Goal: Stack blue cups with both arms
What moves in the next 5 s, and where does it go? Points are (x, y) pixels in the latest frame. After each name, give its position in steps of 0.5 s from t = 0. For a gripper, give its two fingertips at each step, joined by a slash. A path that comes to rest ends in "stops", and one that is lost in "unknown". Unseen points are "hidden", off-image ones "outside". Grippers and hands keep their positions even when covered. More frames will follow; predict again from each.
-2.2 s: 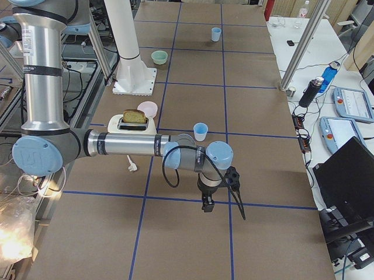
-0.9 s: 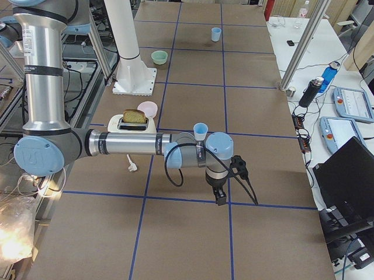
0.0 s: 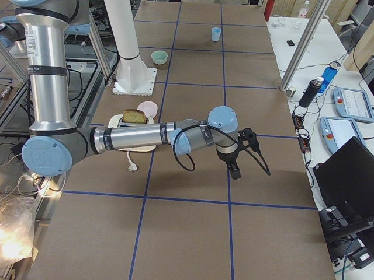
light blue cup: (216, 34) (216, 34) (216, 34) (216, 34) (217, 35) (215, 43) (214, 55) (212, 67) (206, 73) (200, 78) (199, 79)
robot's left gripper: outside (220, 11)/(218, 15) (218, 21)/(216, 26) (218, 27)/(216, 31) (217, 31)/(217, 31) (218, 30)/(218, 30) (221, 42)/(221, 42) (212, 61)/(212, 61) (200, 72)/(200, 72) stops

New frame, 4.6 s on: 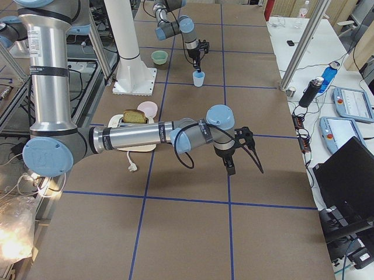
light blue cup: hidden hidden hidden hidden (200, 132) (200, 132) (200, 132) (200, 132) (199, 130) (206, 103) (214, 75)
robot's left gripper: (198, 73)/(198, 74) (198, 74)/(198, 74) (205, 60)/(203, 66) (225, 29)/(222, 35) outside/(232, 4) outside outside outside outside outside outside
robot's right gripper: (224, 154)/(230, 172) (224, 154)/(230, 172) (225, 152)/(231, 170) (222, 129)/(227, 147) (219, 116)/(222, 132) (212, 122)/(215, 136) (204, 127)/(207, 139) (200, 132)/(202, 140) (200, 133)/(201, 134) (208, 117)/(208, 117) (214, 74)/(214, 75)

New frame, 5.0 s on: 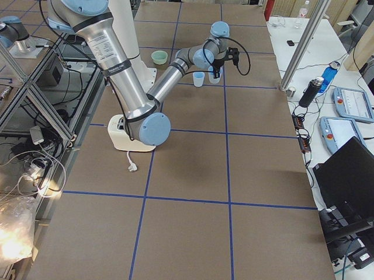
light blue cup: (214, 75) (208, 70) (202, 66) (200, 68) (198, 69) (197, 71) (198, 75) hidden hidden (199, 76) (199, 76)
robot's right gripper: (215, 75)/(215, 75) (206, 62)/(206, 63) (202, 68)/(202, 68) (198, 70)/(198, 70) (197, 72)/(197, 72) (197, 72)/(197, 73) (199, 71)/(199, 74) (213, 67)/(213, 77) (237, 95)/(241, 107) (236, 140)/(243, 156) (215, 173)/(219, 192)

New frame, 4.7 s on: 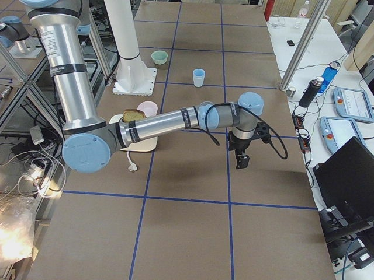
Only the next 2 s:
robot's right gripper: (226, 159)/(233, 176) (210, 178)/(214, 197) (208, 180)/(211, 200) stops

